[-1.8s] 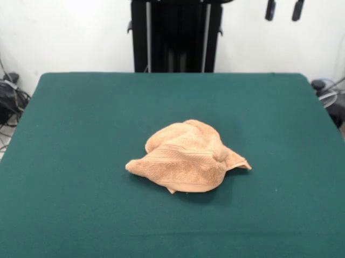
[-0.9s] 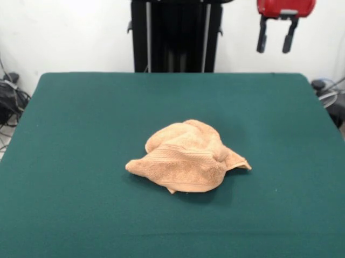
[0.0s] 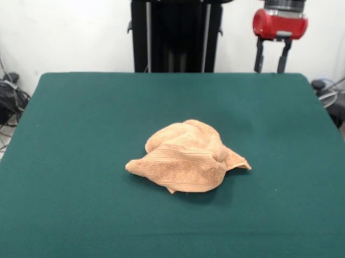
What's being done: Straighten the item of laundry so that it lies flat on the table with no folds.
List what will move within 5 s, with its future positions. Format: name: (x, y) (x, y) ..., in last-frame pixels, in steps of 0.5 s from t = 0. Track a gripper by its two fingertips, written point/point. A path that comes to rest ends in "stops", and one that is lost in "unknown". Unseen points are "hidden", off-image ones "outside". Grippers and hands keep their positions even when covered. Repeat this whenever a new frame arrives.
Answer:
gripper: (281, 71)/(265, 71) (267, 74)/(252, 73) (251, 75)/(238, 74) (250, 72)/(239, 70) (249, 73)/(239, 71) (242, 100)/(233, 99) (235, 128)/(226, 127) (233, 139)/(225, 140) (232, 143)/(225, 144) (231, 145)/(225, 147) (230, 147)/(226, 149)

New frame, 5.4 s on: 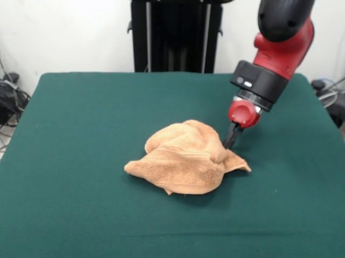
orange towel: (186, 158) (176, 166) (159, 178) (151, 183) (149, 184) (148, 184) (148, 185) (149, 185) (150, 179) (158, 157) (182, 139)
gripper: (226, 152)/(223, 154) (219, 160)/(218, 161) (195, 190)/(192, 192) (189, 200)/(187, 202) (187, 203)/(184, 205) (186, 204)/(181, 205) (186, 208)/(186, 208) (186, 209)/(186, 209) (188, 202)/(188, 202) (202, 165)/(202, 165) (236, 137)/(236, 137)

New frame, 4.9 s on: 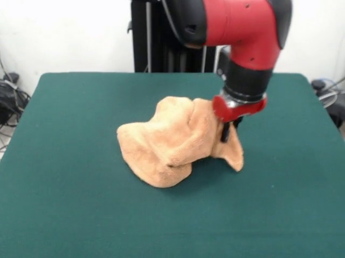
orange towel: (177, 140) (202, 134) (226, 130) (253, 133) (265, 133) (265, 127) (265, 120) (276, 115) (283, 107) (293, 95) (304, 85)
gripper: (229, 141)/(229, 141) (266, 125)/(266, 125) (293, 114)/(293, 114) (328, 97)/(328, 97) outside (328, 59)/(328, 59) (328, 44)/(327, 44) (343, 36)/(342, 37) outside outside outside

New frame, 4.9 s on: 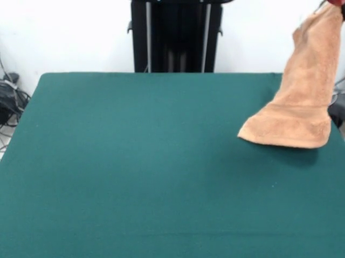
orange towel: (302, 88) (312, 75) (327, 62) (335, 54) (331, 43) (320, 35) (313, 32) (304, 31) (305, 30) (307, 28) (323, 33)

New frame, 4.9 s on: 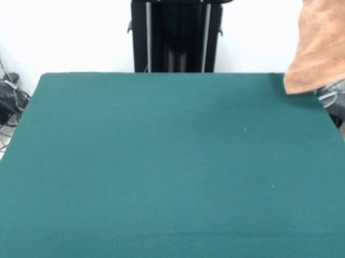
orange towel: (323, 30) (324, 57) (323, 72) (321, 79) (323, 85) (324, 88) (319, 91) (313, 97) (311, 101) (309, 103) (304, 104)
gripper: outside outside (337, 9)/(337, 9) (328, 19)/(328, 19) (338, 35)/(337, 35) outside (328, 50)/(328, 51) (305, 72)/(305, 72) (293, 91)/(293, 91) (285, 103)/(285, 103) (276, 112)/(276, 112)

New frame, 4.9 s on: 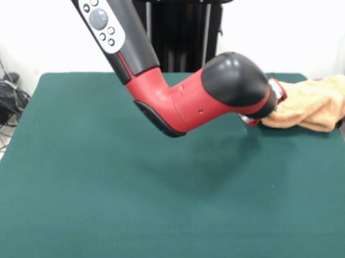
orange towel: (305, 104) (300, 106) (294, 110) (292, 110) (281, 113) (269, 115) (262, 117) (252, 121) (245, 125) (237, 127) (230, 130)
gripper: (276, 111)/(276, 111) (264, 117)/(264, 117) (254, 123)/(254, 123) (250, 123)/(250, 123) (239, 127)/(239, 127) (224, 131)/(224, 131) (214, 134)/(214, 134) (205, 136)/(205, 136) (196, 137)/(196, 138) (186, 139)/(186, 139) (175, 141)/(175, 141)

